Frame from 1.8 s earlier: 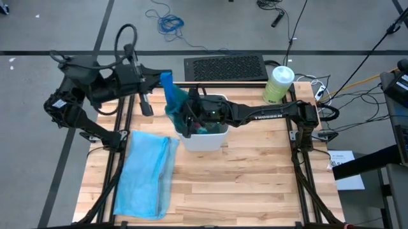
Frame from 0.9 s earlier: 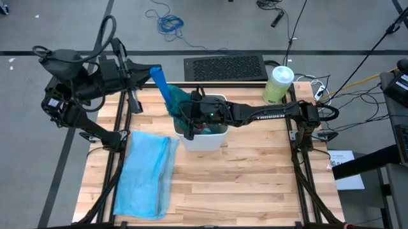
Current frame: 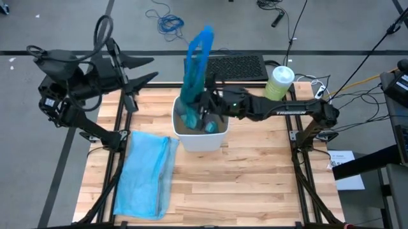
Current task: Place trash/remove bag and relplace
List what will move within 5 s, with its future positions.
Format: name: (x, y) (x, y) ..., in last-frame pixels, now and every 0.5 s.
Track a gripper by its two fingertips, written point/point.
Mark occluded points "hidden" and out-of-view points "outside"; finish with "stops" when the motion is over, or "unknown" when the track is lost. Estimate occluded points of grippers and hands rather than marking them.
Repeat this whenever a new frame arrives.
filled teal trash bag: (198, 96) (220, 75) (270, 73) (268, 89) (266, 104) (266, 114) stops
robot's right gripper: (182, 101)/(182, 101) (205, 80)/(205, 80) (250, 74)/(250, 74) (264, 92)/(264, 92) (260, 104)/(260, 104) (264, 110)/(264, 110) (265, 111)/(265, 111) (262, 109)/(268, 106) (253, 117)/(258, 113) (254, 116)/(258, 113) (248, 123)/(252, 119)

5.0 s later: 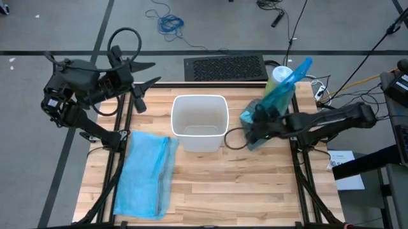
light blue plastic bag: (146, 176) (146, 176) (146, 176) (146, 176) (146, 176) (146, 176) (146, 176) (147, 176) (150, 178) (152, 179) (148, 150)
robot's left gripper: (156, 64)/(162, 76) (157, 81)/(157, 83) (162, 110)/(162, 110) (157, 150)/(157, 150) (166, 172)/(166, 172) (159, 171)/(162, 176) (157, 170)/(161, 176) (160, 174)/(160, 174) (154, 170)/(154, 170) (150, 171)/(150, 171) (145, 158)/(145, 158)
robot's right gripper: (248, 123)/(252, 119) (256, 128)/(256, 128) (263, 126)/(263, 126) (256, 126)/(256, 126) (256, 127)/(256, 127) (255, 127)/(255, 127) (255, 127)/(255, 127) (255, 128)/(255, 128) (248, 135)/(248, 135) (235, 149)/(235, 149) (232, 149)/(232, 149)

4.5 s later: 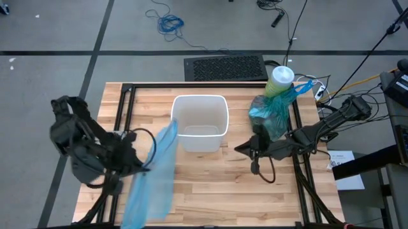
light blue plastic bag: (152, 177) (148, 148) (144, 118) (147, 94) (170, 87) (184, 82) (188, 82) (191, 82) (193, 82) (197, 81) (200, 90)
robot's left gripper: (150, 171)/(150, 171) (145, 154)/(145, 154) (137, 106)/(137, 106) (124, 58)/(124, 58) (147, 38)/(147, 38) (160, 31)/(160, 31) (168, 45)/(168, 45) (186, 59)/(186, 59) (192, 62)/(192, 62) (202, 69)/(202, 69) (215, 85)/(215, 85)
robot's right gripper: (235, 149)/(235, 149) (232, 149)/(232, 149) (231, 150)/(231, 147) (230, 143)/(230, 139) (227, 143)/(228, 131) (206, 132)/(209, 119) (205, 111)/(205, 111) (208, 118)/(208, 118) (211, 127)/(215, 115) (225, 123)/(229, 107) (235, 122)/(239, 106)

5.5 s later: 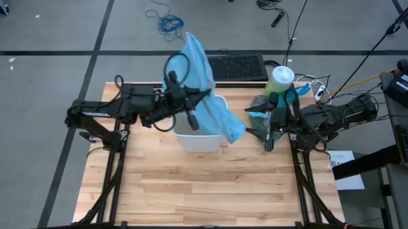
light blue plastic bag: (201, 94) (195, 94) (196, 97) (197, 96) (197, 95) (196, 96) (196, 97) (193, 100) (193, 106) (194, 109) (196, 108)
robot's left gripper: (211, 89)/(211, 89) (202, 85)/(202, 85) (203, 88)/(203, 88) (206, 88)/(206, 88) (208, 100)/(208, 100) (206, 115)/(207, 119) (195, 108)/(199, 119) (169, 109)/(174, 115) (160, 109)/(160, 110) (160, 104)/(160, 104) (149, 80)/(149, 80)
robot's right gripper: (242, 127)/(244, 111) (235, 128)/(239, 112) (231, 125)/(235, 108) (211, 117)/(219, 101) (218, 96)/(218, 96) (224, 92)/(224, 92) (226, 90)/(226, 90) (226, 89)/(226, 89) stops

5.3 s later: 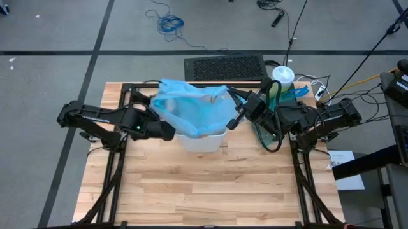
light blue plastic bag: (197, 108) (207, 116) (217, 123) (214, 122) (211, 121) (210, 119) (208, 118) (207, 118) (208, 119) (216, 124) (223, 127)
robot's left gripper: (163, 88)/(163, 88) (199, 111)/(199, 111) (216, 138)/(216, 138) (204, 130)/(205, 131) (201, 128)/(202, 135) (196, 119)/(197, 126) (183, 108)/(185, 115) (173, 100)/(177, 107) (155, 80)/(157, 83) (189, 111)/(189, 111) (199, 121)/(199, 121)

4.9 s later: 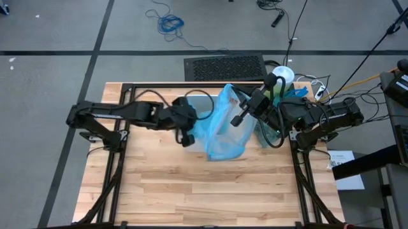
light blue plastic bag: (222, 127) (223, 126) (222, 126) (213, 121) (219, 111) (224, 108) (226, 110) (225, 122) (228, 135) (226, 134) (222, 130)
white plastic bin: (200, 123) (201, 123) (202, 123) (201, 118) (214, 108) (223, 105) (227, 105) (224, 111) (221, 118) stops
robot's left gripper: (198, 121)/(198, 121) (201, 127)/(201, 127) (198, 122)/(198, 125) (195, 101)/(196, 104) (199, 93)/(199, 93) (194, 87)/(195, 88) (187, 87)/(187, 87) (188, 94)/(188, 94) (189, 101)/(189, 102) (198, 107)/(198, 107) (198, 113)/(199, 119)
robot's right gripper: (231, 84)/(231, 84) (228, 85)/(228, 85) (224, 79)/(224, 79) (224, 74)/(224, 74) (226, 69)/(226, 69) (229, 67)/(229, 67) (218, 85)/(218, 85) (206, 115)/(206, 115) (204, 125)/(204, 125) (208, 103)/(208, 103) (208, 98)/(208, 98)

